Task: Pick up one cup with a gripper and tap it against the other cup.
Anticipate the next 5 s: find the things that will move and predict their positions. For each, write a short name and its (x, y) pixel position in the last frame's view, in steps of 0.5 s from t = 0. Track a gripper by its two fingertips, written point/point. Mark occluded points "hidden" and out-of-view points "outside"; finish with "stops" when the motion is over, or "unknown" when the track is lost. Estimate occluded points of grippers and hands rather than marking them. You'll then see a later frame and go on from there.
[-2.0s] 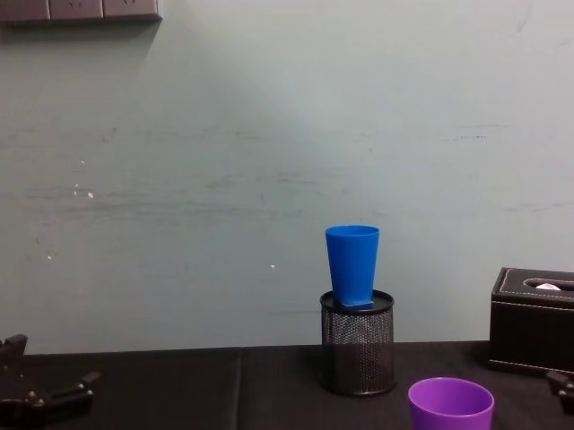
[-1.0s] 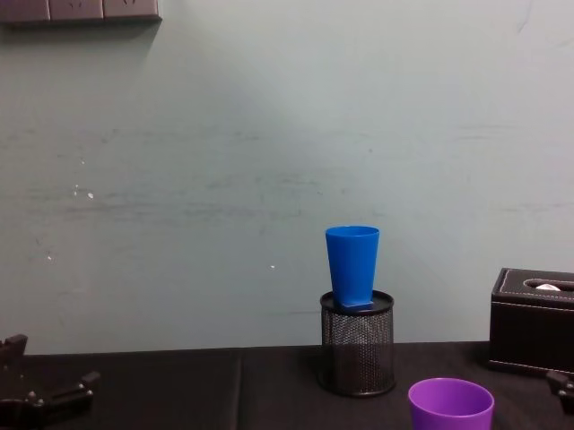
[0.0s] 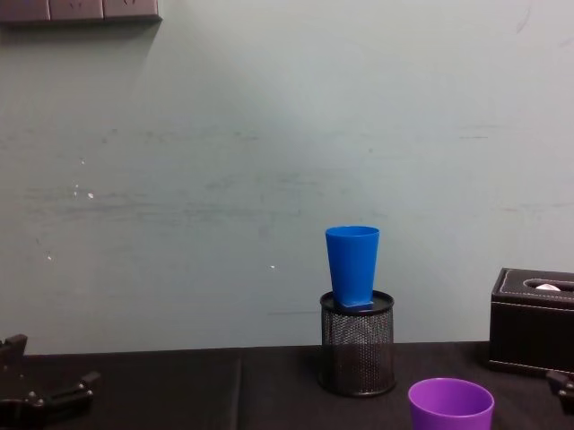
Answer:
purple plastic cup: (450, 427) (450, 427) (450, 427) (450, 427) (450, 427) (450, 427) (450, 427) (450, 427) (450, 427) (449, 424) (449, 370)
robot's right gripper: (553, 382)/outside (553, 382)/outside (556, 378)/outside outside outside/(515, 421) outside/(483, 403) (408, 426)/(463, 390) (410, 427)/(465, 391) (413, 424)/(461, 392) (416, 421)/(457, 394) (418, 357)/(458, 334)

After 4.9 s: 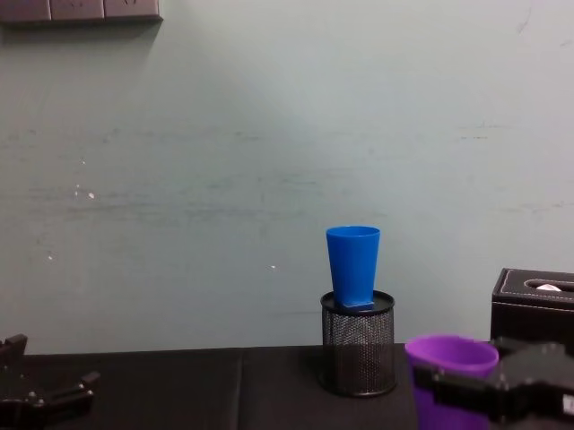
purple plastic cup: (450, 391) (444, 288) (442, 276) (443, 277) (443, 278) (420, 266) (392, 249) (375, 237) (368, 230) (366, 226) (364, 224)
robot's right gripper: (417, 377)/(457, 352) (410, 260)/(451, 245) (409, 248)/(448, 232) (409, 249)/(449, 233) (409, 250)/(449, 234) (391, 241)/(430, 227) (361, 219)/(399, 207) (347, 214)/(383, 205) (343, 208)/(380, 199) (341, 203)/(377, 195) (339, 201)/(374, 193)

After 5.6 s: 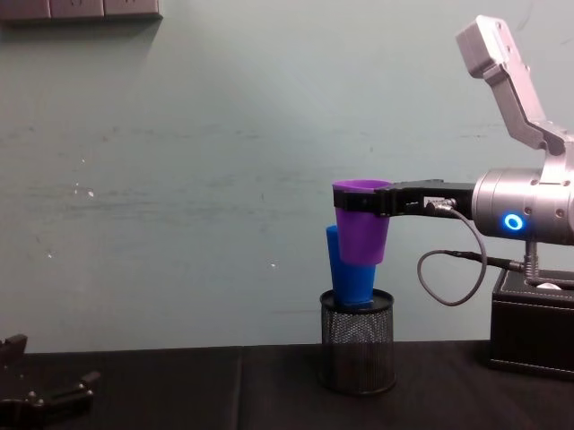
purple plastic cup: (361, 221) (362, 221) (363, 218) (362, 218) (362, 219) (362, 219) (362, 219) (362, 219) (362, 219) (356, 222) (346, 228)
robot's right gripper: (338, 198)/(374, 191) (339, 198)/(374, 190) (339, 195)/(375, 188) (339, 195)/(374, 188) (339, 196)/(375, 189) (339, 196)/(375, 189) (339, 196)/(375, 189) (339, 196)/(375, 189) (339, 196)/(375, 189) (339, 196)/(375, 189) (321, 204)/(357, 197)

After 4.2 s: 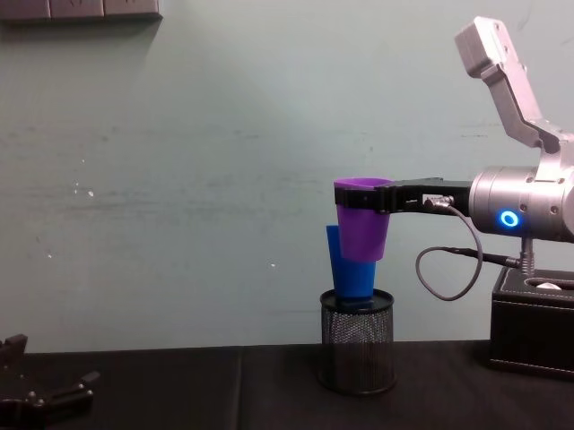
purple plastic cup: (362, 219) (352, 224) (357, 249) (385, 301) (408, 353) (419, 393) (423, 413) (423, 422) (425, 423) stops
robot's right gripper: (339, 196)/(375, 189) (335, 195)/(370, 188) (326, 211)/(362, 203) (363, 260)/(399, 247) (378, 338)/(415, 318) (389, 377)/(426, 356) (391, 398)/(429, 377) (391, 408)/(428, 387) (389, 408)/(430, 385) (384, 411)/(436, 382) (382, 399)/(434, 371)

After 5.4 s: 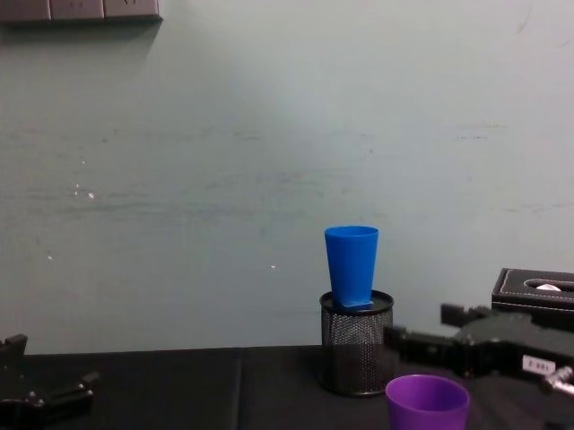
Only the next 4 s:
robot's right gripper: (388, 333)/(443, 310) (460, 324)/(528, 304) (456, 338)/(524, 319) stops

